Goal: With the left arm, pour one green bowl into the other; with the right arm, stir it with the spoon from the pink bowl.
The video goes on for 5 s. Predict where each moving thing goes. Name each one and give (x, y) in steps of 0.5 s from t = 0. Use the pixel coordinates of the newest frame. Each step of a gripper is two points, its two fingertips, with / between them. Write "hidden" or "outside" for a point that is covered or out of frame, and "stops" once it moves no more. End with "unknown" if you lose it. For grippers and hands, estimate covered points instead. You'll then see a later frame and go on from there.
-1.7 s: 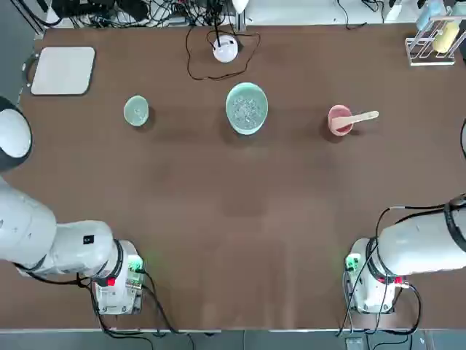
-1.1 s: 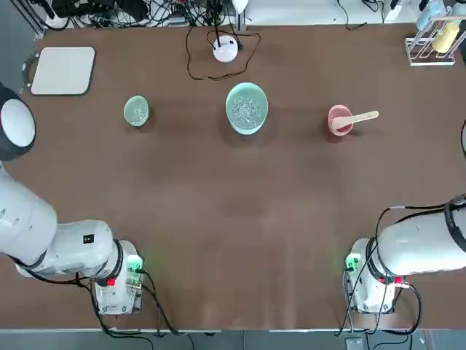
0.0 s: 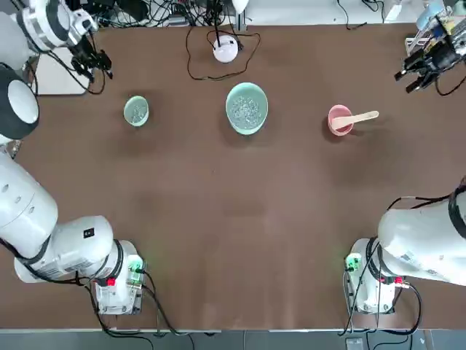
small green bowl: (136, 111) (136, 111) (136, 110) (133, 104) (131, 98) (138, 68) (168, 55) (195, 67) (206, 69) (210, 62) (216, 66)
left gripper: (93, 82)/(111, 78) (110, 100)/(124, 96) (123, 113)/(133, 109) (122, 107)/(129, 104) (122, 101)/(125, 98) (126, 70)/(129, 68) (157, 56)/(161, 54) (183, 66)/(188, 64) (197, 72)/(201, 69) (204, 70)/(208, 68) (212, 74)/(215, 72)
right gripper: (396, 78)/(408, 90) (390, 94)/(397, 107) (384, 107)/(387, 120) (377, 108)/(380, 120) (370, 109)/(373, 120) (368, 109)/(371, 119) (365, 109)/(368, 119) (368, 112)/(370, 119) stops

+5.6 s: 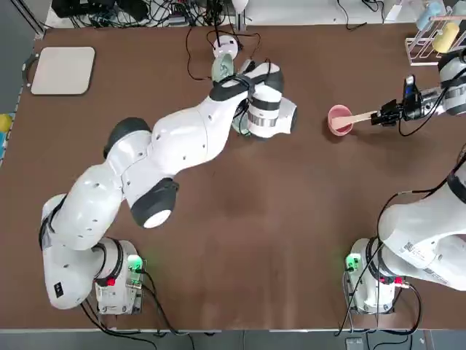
small green bowl: (223, 69) (221, 64) (219, 58) (220, 56) (217, 64) (206, 70) (195, 75) (171, 72) (142, 81) (139, 92) (142, 104)
wooden spoon: (354, 120) (354, 120) (354, 120) (354, 120) (354, 118) (356, 107) (358, 93) (348, 64) (313, 47) (286, 61) (263, 81)
left gripper: (221, 79)/(224, 77) (220, 74)/(224, 73) (219, 69)/(224, 68) (221, 69)/(225, 67) (215, 76)/(219, 74) (201, 78)/(205, 76) (185, 79)/(189, 77) (159, 77)/(163, 75) (130, 85)/(135, 83) (127, 96)/(132, 94) (131, 108)/(136, 105)
right gripper: (371, 114)/(371, 120) (370, 114)/(371, 120) (370, 114)/(371, 119) (369, 114)/(370, 119) (369, 113)/(370, 118) (372, 101)/(373, 106) (376, 86)/(378, 91) (367, 50)/(369, 55) (327, 29)/(330, 32) (295, 43)/(298, 45) (266, 65)/(269, 67)

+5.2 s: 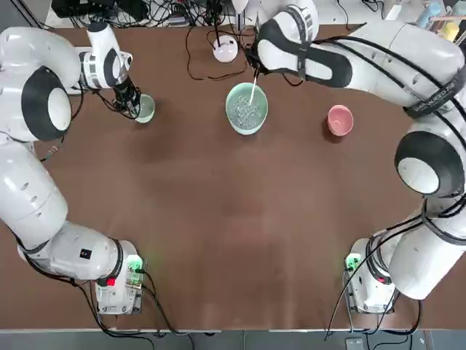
wooden spoon: (253, 89) (252, 95) (251, 101) (251, 98) (251, 95) (250, 97) (247, 105) (246, 100) (249, 94) (253, 99) (253, 98)
left gripper: (133, 113)/(138, 110) (115, 80)/(128, 76) (98, 47)/(118, 42) outside outside outside outside outside outside outside outside
right gripper: (255, 74)/(258, 75) (252, 85)/(255, 85) (250, 95)/(253, 95) (250, 91)/(253, 91) (250, 86)/(253, 86) (248, 87)/(251, 87) (244, 97)/(247, 97) (244, 92)/(247, 92) (247, 86)/(250, 86) (251, 91)/(255, 91) (251, 88)/(255, 88)

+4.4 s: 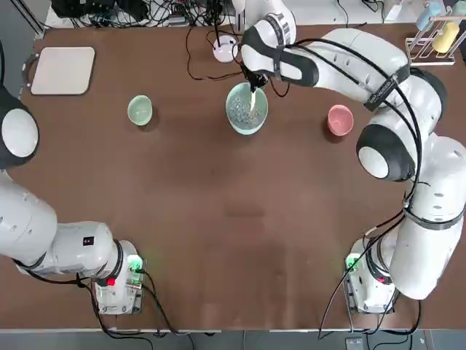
wooden spoon: (253, 99) (253, 99) (252, 91) (262, 76) (294, 64) (321, 67) (339, 78) (350, 86) (353, 97) (358, 109) (353, 110)
right gripper: (251, 91)/(255, 91) (251, 90)/(255, 90) (252, 79)/(255, 79) (264, 58)/(268, 59) (299, 45)/(303, 47) (329, 47)/(332, 49) (350, 58)/(353, 61) (364, 70)/(367, 74) (370, 83)/(372, 87) (375, 98)/(376, 104) (370, 101)/(371, 106)

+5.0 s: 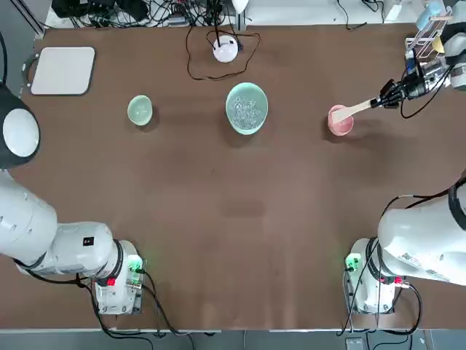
right gripper: (370, 101)/(371, 106) (370, 106)/(372, 111) (370, 109)/(371, 114) (369, 109)/(371, 116) (370, 106)/(373, 117) (370, 103)/(375, 117) (372, 98)/(379, 111) (378, 87)/(387, 100) (382, 66)/(396, 76) (381, 35)/(401, 42) (378, 12)/(403, 16)

